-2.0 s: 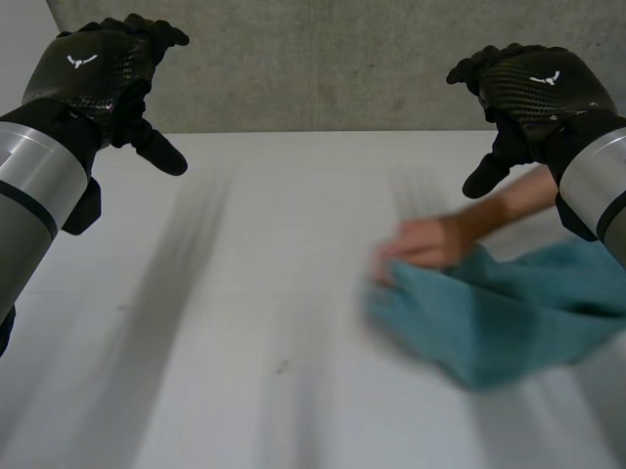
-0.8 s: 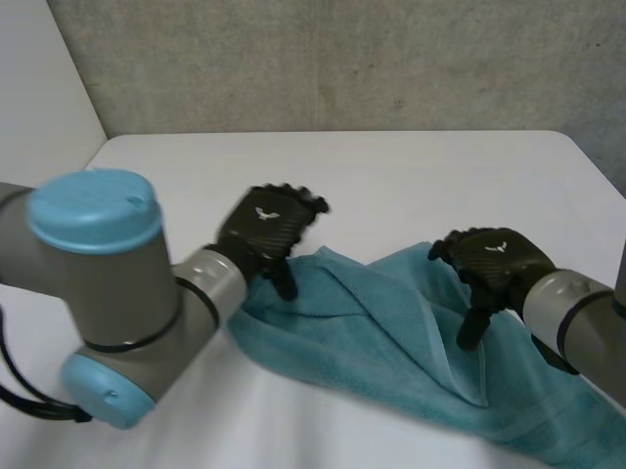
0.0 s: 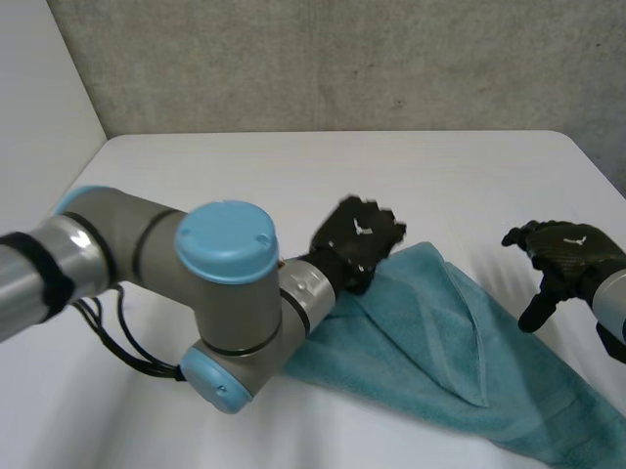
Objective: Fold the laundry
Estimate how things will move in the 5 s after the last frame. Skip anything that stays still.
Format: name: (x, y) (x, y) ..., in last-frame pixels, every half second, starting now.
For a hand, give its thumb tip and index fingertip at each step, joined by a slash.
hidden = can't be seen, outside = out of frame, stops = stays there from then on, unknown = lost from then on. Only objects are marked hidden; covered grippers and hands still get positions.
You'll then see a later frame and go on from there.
teal towel: (421, 347) (421, 347) (421, 347) (419, 340) (360, 301) (401, 39) (335, 186) (299, 245) (283, 246) (281, 252) (284, 254)
left robot hand: (358, 289)/(403, 232) (385, 321)/(437, 261) (393, 318)/(430, 283) (360, 220)/(383, 191) (233, 103)/(249, 64) outside (158, 260)/(159, 194) (181, 287)/(182, 218) (221, 333)/(220, 258) (207, 368)/(209, 299) (189, 371)/(195, 314)
right robot hand: (525, 326)/(505, 242) (530, 319)/(511, 236) (528, 323)/(507, 241) (525, 319)/(505, 236) (413, 305)/(407, 235) outside (392, 256)/(379, 223) (383, 243)/(371, 209) (368, 220)/(357, 187) (361, 229)/(352, 194) (362, 246)/(353, 211)

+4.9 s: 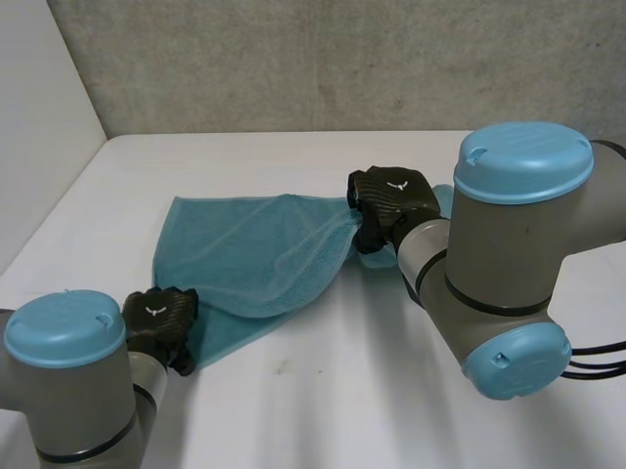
teal towel: (284, 254) (284, 255) (285, 251) (286, 245) (284, 236) (243, 199) (206, 176) (296, 227) (340, 254) (308, 54) (345, 208)
left robot hand: (188, 370)/(194, 313) (194, 374)/(202, 320) (189, 341)/(196, 304) (163, 282)/(167, 256) (107, 185)/(106, 158) (70, 72)/(78, 47) (58, 16)/(75, 0) (75, 123)/(77, 100) (126, 182)/(131, 163) (88, 23)/(94, 4) (134, 198)/(136, 176)
right robot hand: (362, 244)/(353, 210) (363, 251)/(354, 217) (365, 254)/(356, 221) (387, 270)/(376, 232) (439, 305)/(425, 254) (449, 318)/(435, 260) (429, 290)/(422, 257) (541, 200)/(528, 174) (546, 199)/(531, 178) (560, 44)/(550, 20) (511, 247)/(497, 202)

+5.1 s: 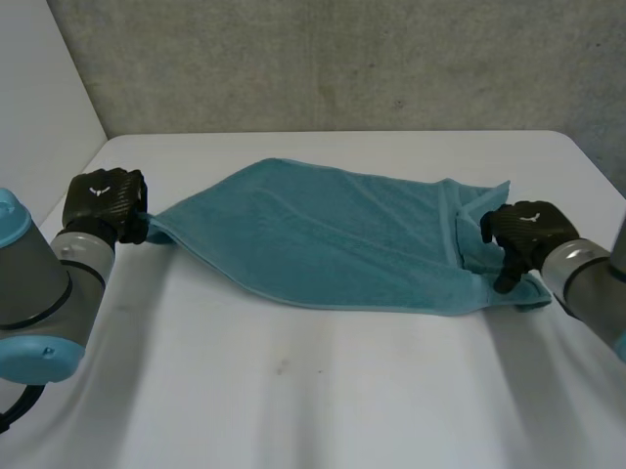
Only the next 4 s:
teal towel: (352, 238) (349, 235) (349, 235) (345, 228) (325, 180) (342, 145) (332, 115) (329, 254) (350, 274)
left robot hand: (143, 233)/(145, 210) (128, 231)/(130, 209) (129, 232)/(131, 210) (119, 216)/(121, 194) (55, 97)/(56, 71) (74, 41)/(80, 20) (119, 149)/(124, 127) (88, 303)/(99, 280) (119, 233)/(129, 212)
right robot hand: (501, 287)/(486, 238) (548, 314)/(528, 246) (538, 312)/(520, 254) (531, 265)/(525, 243) outside (620, 61)/(612, 37) (548, 156)/(536, 135) (570, 291)/(548, 266) (553, 254)/(534, 231)

